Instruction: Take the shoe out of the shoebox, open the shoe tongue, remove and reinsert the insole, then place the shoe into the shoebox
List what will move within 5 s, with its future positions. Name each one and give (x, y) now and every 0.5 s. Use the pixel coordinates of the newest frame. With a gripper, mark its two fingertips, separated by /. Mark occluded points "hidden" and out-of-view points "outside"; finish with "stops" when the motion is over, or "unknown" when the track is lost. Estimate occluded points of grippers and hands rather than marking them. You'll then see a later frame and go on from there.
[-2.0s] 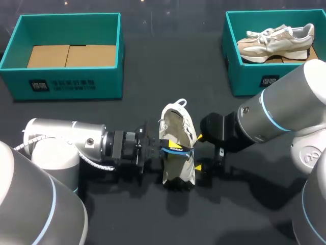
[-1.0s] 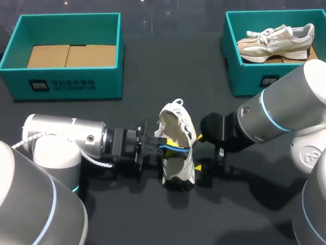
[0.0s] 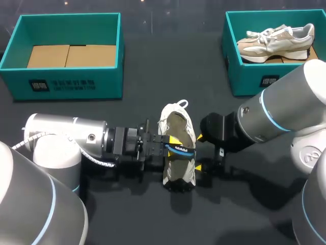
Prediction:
robot's left gripper: (181, 146)/(180, 151) (183, 146)/(182, 152) (187, 151)/(186, 153) (184, 149)/(184, 151) (180, 146)/(180, 148) (183, 145)/(183, 151) (187, 147)/(186, 155) (184, 149)/(184, 151) (182, 145)/(182, 147) (186, 146)/(185, 153) (184, 150)/(183, 152)

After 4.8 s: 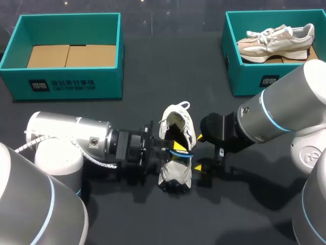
robot's left gripper: (185, 152)/(185, 154) (183, 146)/(183, 147) (185, 146)/(184, 154) (183, 150)/(182, 151) (185, 144)/(183, 156) (182, 153)/(181, 155) (185, 150)/(184, 153) (181, 146)/(177, 158) (178, 150)/(175, 158) (179, 151)/(175, 160) (171, 147)/(165, 158)
robot's right gripper: (197, 170)/(199, 144) (197, 170)/(199, 144) (197, 170)/(199, 144) (197, 170)/(199, 144) (197, 170)/(199, 144) (197, 170)/(199, 144) (197, 170)/(199, 144) (197, 169)/(199, 143) (207, 164)/(209, 139) (220, 162)/(222, 136) (234, 159)/(235, 134)

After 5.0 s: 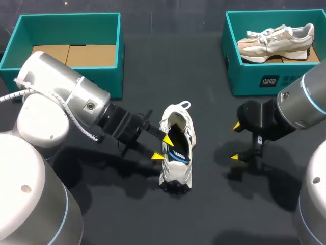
robot's left gripper: (171, 147)/(165, 158) (153, 147)/(145, 158) (131, 147)/(127, 151) (126, 147)/(126, 147) (133, 137)/(133, 137) (143, 134)/(143, 134) (151, 138)/(151, 138) (163, 141)/(163, 141) (167, 146)/(167, 146) (172, 155)/(171, 155) (174, 158)/(174, 158)
robot's right gripper: (234, 159)/(235, 134) (242, 160)/(243, 134) stops

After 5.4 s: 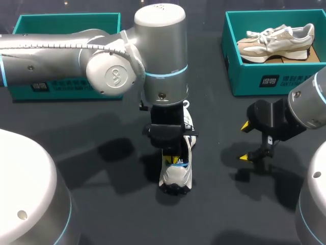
robot's left gripper: (172, 163)/(172, 163) (177, 150)/(177, 150) (175, 159)/(175, 159) (175, 163)/(175, 163) (171, 167)/(171, 167) (172, 167)/(172, 167) (172, 170)/(172, 170) (177, 158)/(177, 158) (171, 167)/(171, 167) (170, 172)/(170, 172) (179, 162)/(179, 162)

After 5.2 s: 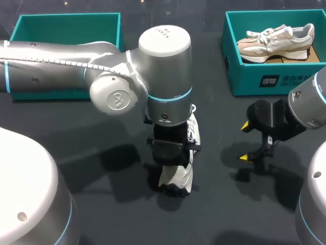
robot's left gripper: (175, 170)/(175, 170) (174, 174)/(174, 174) (179, 162)/(179, 162) (178, 154)/(178, 154) (184, 148)/(174, 147) (186, 151)/(172, 149) (193, 147)/(166, 144) (195, 141)/(169, 138) (193, 133)/(169, 130) (188, 109)/(167, 108) (189, 101)/(177, 100)

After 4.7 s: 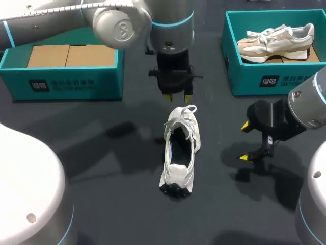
robot's left gripper: (184, 100)/(171, 100) (191, 106)/(181, 106) (190, 118)/(181, 118) (183, 132)/(174, 132) (182, 140)/(174, 140) (180, 127)/(171, 127) (183, 139)/(176, 139) (178, 141)/(171, 141) (183, 148)/(176, 148) (185, 144)/(172, 145) (189, 137)/(160, 150)

